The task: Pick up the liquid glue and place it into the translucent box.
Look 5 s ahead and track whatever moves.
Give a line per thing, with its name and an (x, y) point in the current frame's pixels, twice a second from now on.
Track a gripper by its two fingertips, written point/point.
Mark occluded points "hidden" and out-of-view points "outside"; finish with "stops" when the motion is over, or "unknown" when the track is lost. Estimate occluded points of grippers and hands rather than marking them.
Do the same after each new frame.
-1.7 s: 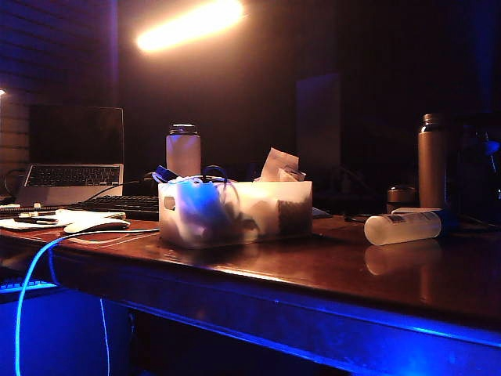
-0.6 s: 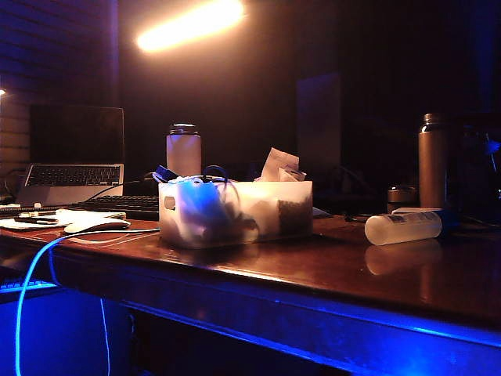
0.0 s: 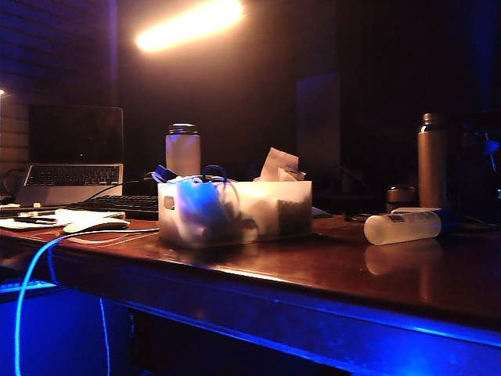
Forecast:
liquid glue bottle with blue cap: (408, 226) (408, 226) (408, 226) (408, 226) (408, 226) (406, 226) (399, 226) (391, 226) (382, 225) (376, 225) (375, 225)
robot's right gripper: outside (456, 128)/(457, 129) (411, 164)/(432, 195) (399, 159)/(438, 197) (411, 183)/(459, 217) (396, 204)/(442, 236) (386, 209)/(434, 237) (395, 221)/(421, 236) (379, 207)/(403, 224) (379, 203)/(411, 223) (369, 215)/(402, 235)

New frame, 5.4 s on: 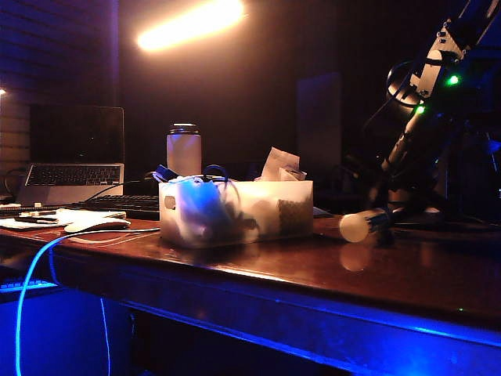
liquid glue bottle with blue cap: (367, 225) (362, 198) (348, 141) (268, 109) (243, 144) (262, 181) stops
robot's right gripper: (366, 223)/(385, 235) (360, 223)/(369, 230) (345, 136)/(353, 142) (272, 96)/(279, 103) (239, 140)/(246, 147) (234, 125)/(264, 156) (310, 77)/(311, 78) outside outside outside outside

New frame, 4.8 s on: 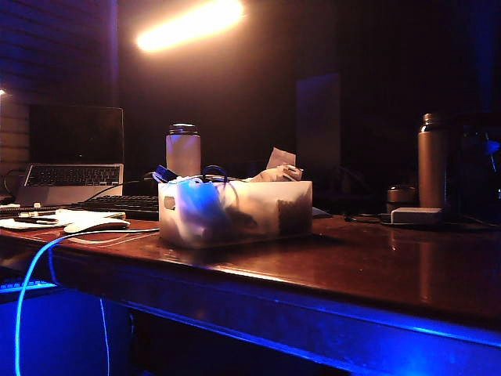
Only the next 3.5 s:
robot's left gripper: outside outside outside outside (25, 8)/(25, 8) outside outside outside

